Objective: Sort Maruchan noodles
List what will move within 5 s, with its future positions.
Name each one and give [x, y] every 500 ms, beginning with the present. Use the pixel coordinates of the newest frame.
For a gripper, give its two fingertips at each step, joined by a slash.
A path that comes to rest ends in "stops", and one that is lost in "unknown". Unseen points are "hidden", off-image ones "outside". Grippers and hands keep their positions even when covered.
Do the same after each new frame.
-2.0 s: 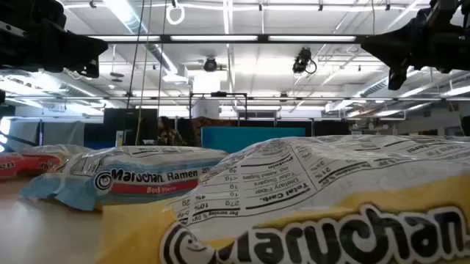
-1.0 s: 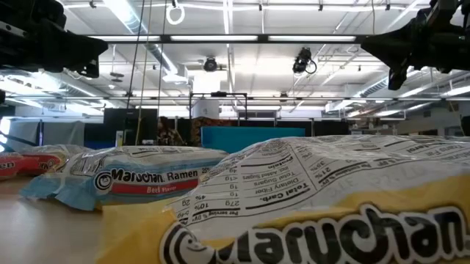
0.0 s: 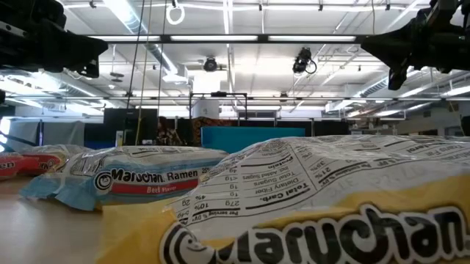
blue beef ramen packet: [128, 177] [128, 177] [128, 177] [128, 177] [128, 177] [128, 177] [128, 177] [142, 173] [134, 172] [82, 172] [79, 147]
robot's left gripper: [107, 48]/[106, 47] [108, 43]/[106, 42] [89, 21]/[88, 20] outside outside outside [176, 121]/[125, 163] [149, 137]/[131, 159] [103, 159]/[86, 187] [98, 136]/[86, 157] [114, 160]/[116, 181]

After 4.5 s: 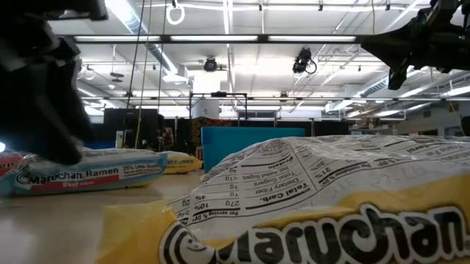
blue beef ramen packet: [82, 172] [79, 147] [75, 122] [114, 68] [200, 34] [250, 87] [247, 102] [245, 118] [257, 139] stops
robot's left gripper: [98, 136]/[86, 157] [114, 160]/[116, 181] [95, 161]/[94, 166] [120, 30]/[119, 27] outside [261, 78]/[261, 76] [256, 80]/[256, 78] [253, 99]/[253, 97] [264, 124]/[264, 122] [267, 125]/[268, 124] [268, 124]/[268, 121]
robot's right gripper: [361, 41]/[360, 45] [361, 41]/[360, 45] [361, 41]/[360, 45] [361, 41]/[360, 45] [361, 41]/[360, 45] [362, 41]/[360, 45] [362, 41]/[360, 45] [362, 37]/[361, 41] [338, 49]/[337, 53] [282, 104]/[279, 99] [270, 142]/[267, 130]

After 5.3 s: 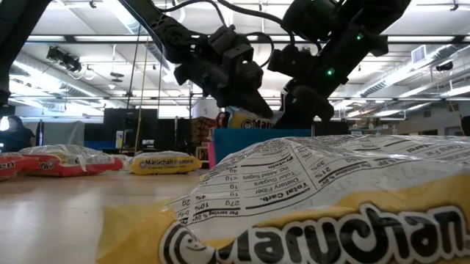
blue beef ramen packet: [256, 142] [259, 138] [262, 140] [260, 146] [258, 147] [257, 148] [251, 149] [248, 149] stops
teal plastic bin: [263, 153] [266, 153] [269, 153] [268, 154] [268, 154] [266, 154] [259, 153] [258, 153] [255, 154] [239, 155] [237, 155]
robot's left gripper: [270, 119]/[271, 110] [243, 55]/[244, 46] [204, 75]/[207, 73] [206, 103]/[208, 99] [241, 88]/[244, 85] [251, 135]/[255, 136] [243, 124]/[245, 123] [227, 115]/[228, 116] [220, 108]/[219, 108] [193, 99]/[192, 100] [179, 139]/[178, 137]
robot's right gripper: [268, 140]/[269, 134] [265, 130]/[267, 132] [269, 134]/[270, 135] [261, 132]/[266, 134] [251, 124]/[255, 122] [250, 123]/[254, 120] [249, 111]/[252, 108] [286, 94]/[284, 91] [310, 152]/[304, 142] [296, 155]/[286, 145] [297, 161]/[287, 148]

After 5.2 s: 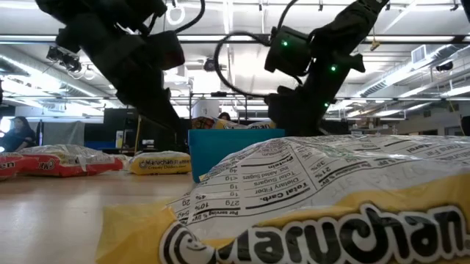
blue beef ramen packet: [244, 149] [239, 148] [237, 148] stops
teal plastic bin: [237, 155] [248, 155] [250, 155] [246, 155] [230, 155] stops
robot's left gripper: [183, 132]/[180, 128] [185, 132]/[178, 122] [181, 130]/[179, 123] [189, 148]/[192, 147] [172, 143]/[174, 142] [175, 63]/[171, 53] outside outside outside outside outside
robot's right gripper: [288, 162]/[276, 149] [267, 155]/[255, 140] [286, 147]/[275, 132] [312, 136]/[294, 139] [349, 124]/[331, 127] outside outside outside outside outside outside

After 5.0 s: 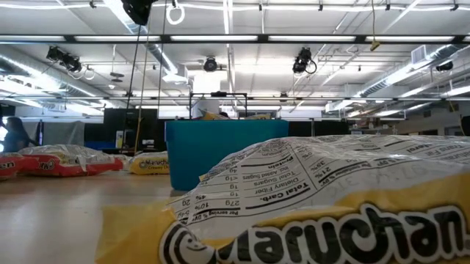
blue beef ramen packet: hidden [426, 65] hidden hidden hidden hidden [454, 138] [378, 89] [298, 47] [286, 67] [275, 86]
teal plastic bin: [227, 155] [227, 155] [227, 155] [227, 155] [227, 155] [227, 155] [227, 155] [227, 155] [234, 155] [251, 155] [268, 155]
yellow ramen packet: [312, 209] [312, 208] [308, 207] [304, 207] [300, 207] [300, 207] [300, 207] [298, 209] stops
robot's left gripper: outside outside outside outside outside outside outside [175, 16]/outside [135, 102]/[130, 92] [156, 128]/[153, 118] [189, 116]/[189, 110]
robot's right gripper: outside outside outside outside outside outside outside [440, 68]/[438, 70] [268, 9]/[268, 9] [280, 92]/[279, 92] [278, 88]/[277, 88]

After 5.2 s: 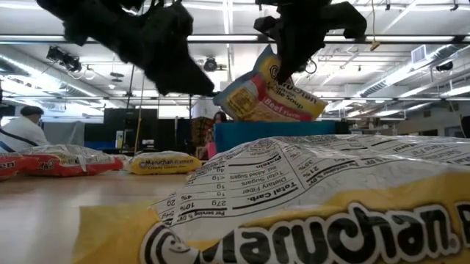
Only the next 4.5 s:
blue beef ramen packet: [270, 94] [274, 91] [278, 88] [287, 91] [299, 98] [305, 122] [286, 131] [282, 133] [280, 134] [277, 137]
teal plastic bin: [275, 155] [275, 155] [275, 155] [289, 155] [311, 155] [313, 155] [297, 155] [289, 155] stops
robot's left gripper: [214, 92]/[216, 86] [236, 113]/[238, 108] [237, 114]/[237, 114] [244, 101]/[244, 101] [263, 122]/[264, 121] [263, 130]/[264, 125] [224, 110]/[221, 104] [220, 113]/[217, 108] [217, 112]/[214, 104] [207, 134]/[207, 132]
robot's right gripper: [280, 82]/[279, 82] [281, 86]/[280, 86] [264, 75]/[262, 75] [270, 67]/[265, 69] [264, 75]/[259, 76] [269, 100]/[262, 99] [247, 94]/[242, 93] [281, 90]/[276, 98] [303, 120]/[287, 122] [282, 117]/[275, 114]

